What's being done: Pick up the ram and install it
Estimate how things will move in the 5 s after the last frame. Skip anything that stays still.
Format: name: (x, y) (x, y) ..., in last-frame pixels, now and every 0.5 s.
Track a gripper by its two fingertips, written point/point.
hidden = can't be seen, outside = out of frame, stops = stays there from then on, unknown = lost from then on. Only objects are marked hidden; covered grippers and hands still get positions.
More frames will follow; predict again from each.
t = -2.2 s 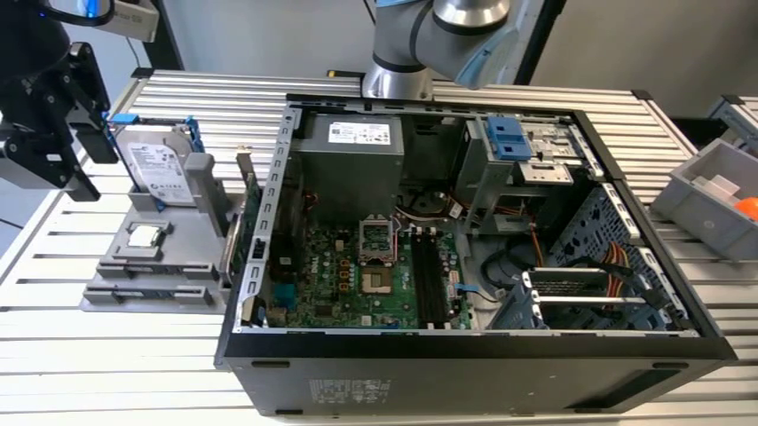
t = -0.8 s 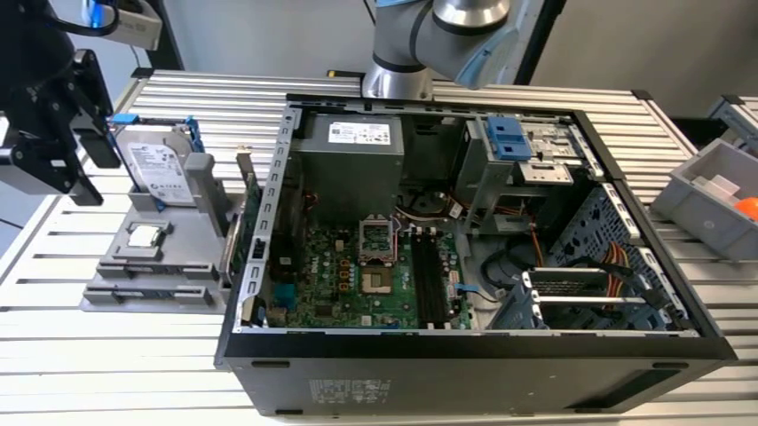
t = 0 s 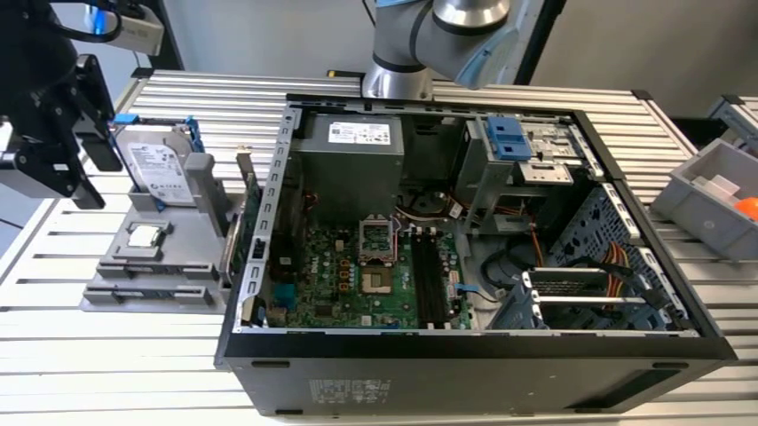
gripper: (112, 146)/(78, 213) (113, 147)/(79, 215) (113, 148)/(79, 215) (113, 149)/(80, 216) (114, 151)/(81, 218) (115, 153)/(82, 220) (116, 155)/(84, 222) (118, 157)/(85, 224) (118, 159)/(87, 226) stops

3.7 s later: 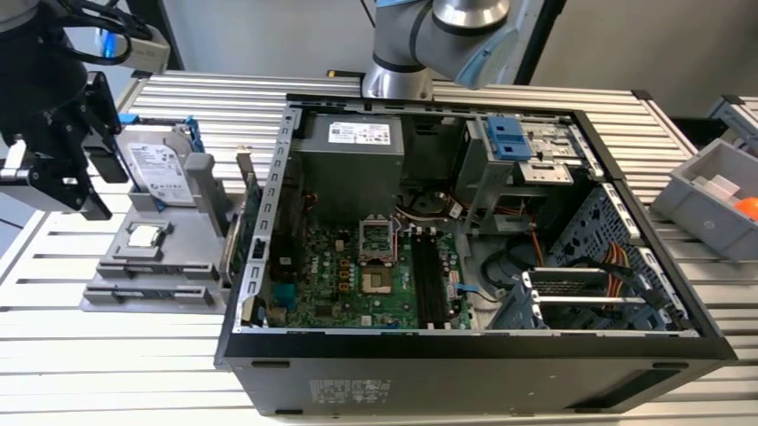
gripper: (118, 158)/(86, 225) (119, 160)/(87, 227) (120, 162)/(89, 229) (122, 165)/(90, 232) (124, 168)/(91, 235) (126, 173)/(94, 239) (127, 175)/(95, 241) (128, 175)/(95, 241) (129, 178)/(97, 243) (130, 180)/(99, 246) (132, 183)/(100, 248)

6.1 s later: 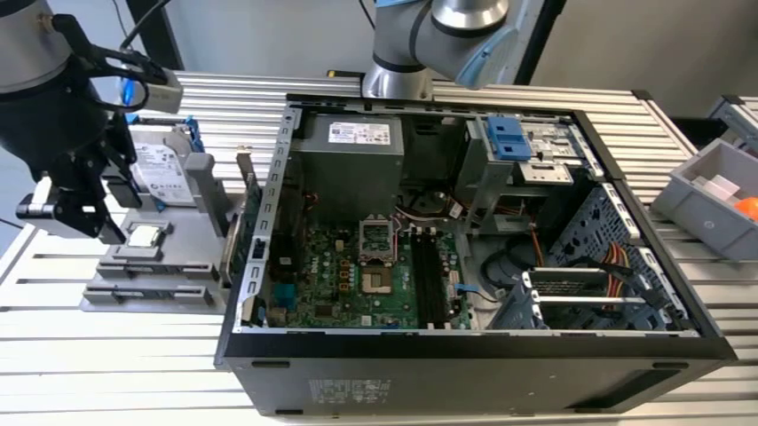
gripper: (132, 184)/(101, 250) (133, 186)/(103, 251) (134, 188)/(104, 253) (135, 189)/(105, 254) (136, 190)/(106, 255) (136, 191)/(107, 256) (137, 193)/(108, 258) (138, 194)/(108, 259) (139, 196)/(110, 260) (140, 199)/(112, 263) (142, 203)/(115, 267)

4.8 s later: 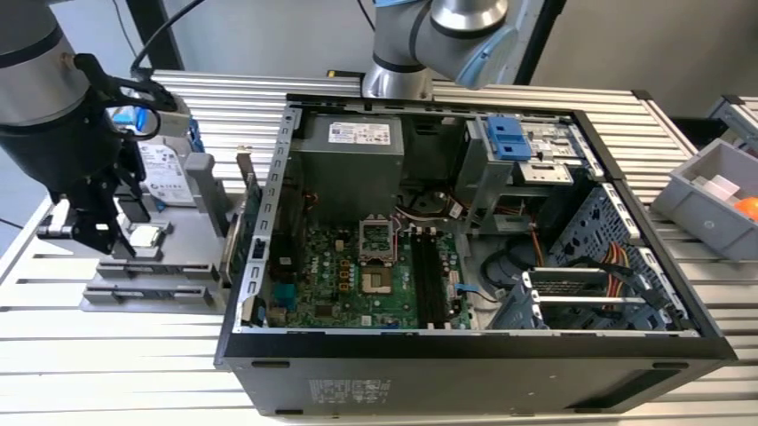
gripper: (141, 201)/(113, 266) (143, 206)/(116, 270) (144, 209)/(117, 273) (145, 213)/(119, 276) (147, 217)/(120, 280) (147, 221)/(121, 284) (148, 227)/(121, 290) (149, 233)/(121, 296) (148, 240)/(121, 304) (149, 246)/(122, 311) (151, 250)/(125, 315)

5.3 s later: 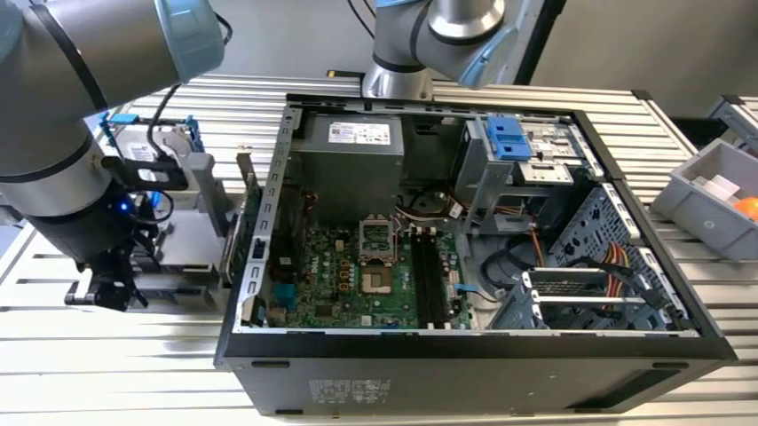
gripper: (153, 253)/(127, 317) (155, 256)/(129, 320) (156, 259)/(131, 322) (158, 261)/(133, 324) (158, 261)/(133, 325) (150, 297)/(150, 297) stops

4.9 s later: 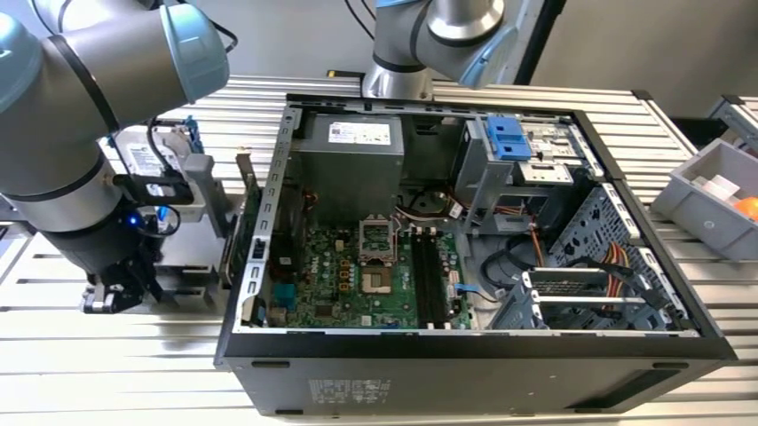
RAM stick: (147, 295) (147, 294) (146, 292) (143, 289) (140, 285) (136, 280) (134, 277) (131, 274) (127, 269) (124, 265) (121, 262)
gripper: (151, 297)/(151, 297) (151, 297)/(151, 297) (148, 294)/(148, 294) (146, 291)/(146, 291) (143, 287)/(143, 287) (139, 281)/(139, 281) (137, 278)/(137, 278) (134, 275)/(134, 275) (131, 270)/(131, 270) (127, 266)/(127, 266) (124, 262)/(124, 262)

